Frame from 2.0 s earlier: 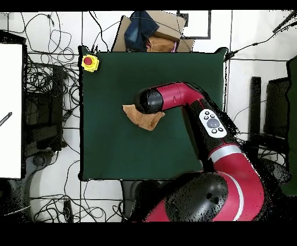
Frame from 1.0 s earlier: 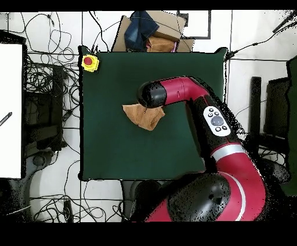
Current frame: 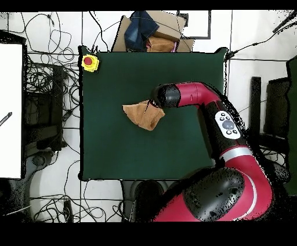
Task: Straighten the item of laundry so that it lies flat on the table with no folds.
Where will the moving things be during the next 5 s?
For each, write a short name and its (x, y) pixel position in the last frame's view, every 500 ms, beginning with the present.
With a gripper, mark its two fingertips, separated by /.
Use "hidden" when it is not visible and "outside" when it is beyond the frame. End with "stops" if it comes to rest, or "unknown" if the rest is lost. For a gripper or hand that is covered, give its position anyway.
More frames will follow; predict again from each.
gripper: (155, 99)/(159, 92) (154, 100)/(157, 93) (154, 101)/(158, 94) (159, 105)/(162, 98) (160, 109)/(163, 101) (157, 109)/(159, 102) (158, 109)/(161, 103) (160, 106)/(160, 106) (160, 106)/(160, 106) (161, 107)/(161, 107) (161, 108)/(161, 108)

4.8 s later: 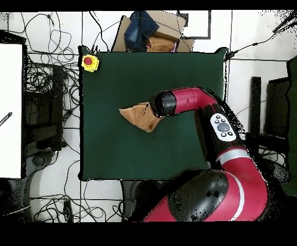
tan cloth towel: (144, 117) (144, 117) (146, 115) (149, 109) (151, 111) (152, 112) (155, 117) (157, 112) (157, 115) (159, 115) (158, 117)
gripper: (161, 108)/(161, 108) (161, 110)/(161, 110) (159, 113)/(159, 113) (157, 117)/(157, 117) (155, 119)/(155, 119) (154, 119)/(154, 119) (154, 120)/(154, 120) (155, 122)/(155, 122) (156, 122)/(156, 122) (157, 125)/(157, 125) (161, 125)/(161, 125)

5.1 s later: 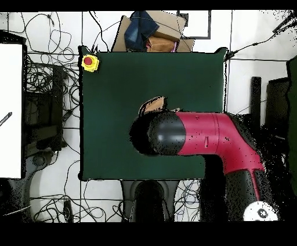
tan cloth towel: (157, 117) (174, 116) (177, 120) (183, 109) (175, 100) stops
gripper: (162, 125)/(162, 125) (171, 126)/(171, 126) (183, 124)/(183, 124) (190, 113)/(190, 113) (206, 90)/(206, 90) (217, 77)/(217, 77) (200, 80)/(200, 80) (175, 95)/(175, 95) (173, 106)/(173, 106) (175, 111)/(175, 111) (174, 119)/(174, 119)

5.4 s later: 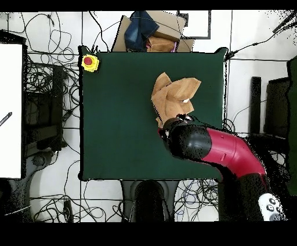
gripper: (174, 124)/(174, 124) (172, 123)/(172, 123) (179, 114)/(179, 114) (187, 110)/(187, 110) (194, 107)/(194, 107) (194, 98)/(194, 98) (182, 94)/(182, 94) (179, 97)/(179, 97) (175, 98)/(175, 98) (171, 98)/(171, 98) (170, 98)/(170, 98)

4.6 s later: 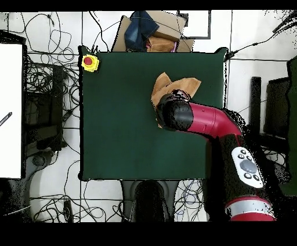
gripper: (171, 98)/(171, 98) (169, 98)/(169, 98) (168, 100)/(168, 100) (166, 104)/(166, 104) (165, 105)/(165, 105) (163, 107)/(166, 103) (162, 109)/(168, 102) (161, 110)/(167, 103) (167, 102)/(174, 96) (174, 97)/(181, 91) (172, 100)/(179, 95)

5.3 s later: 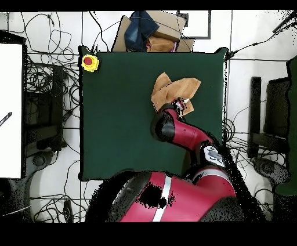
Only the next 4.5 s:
gripper: (170, 103)/(177, 99) (169, 105)/(175, 100) (162, 104)/(168, 99) (158, 107)/(165, 102) (158, 109)/(164, 104) (158, 110)/(164, 105) (157, 112)/(163, 107) (157, 113)/(163, 108) (156, 116)/(162, 111) (157, 119)/(163, 114)

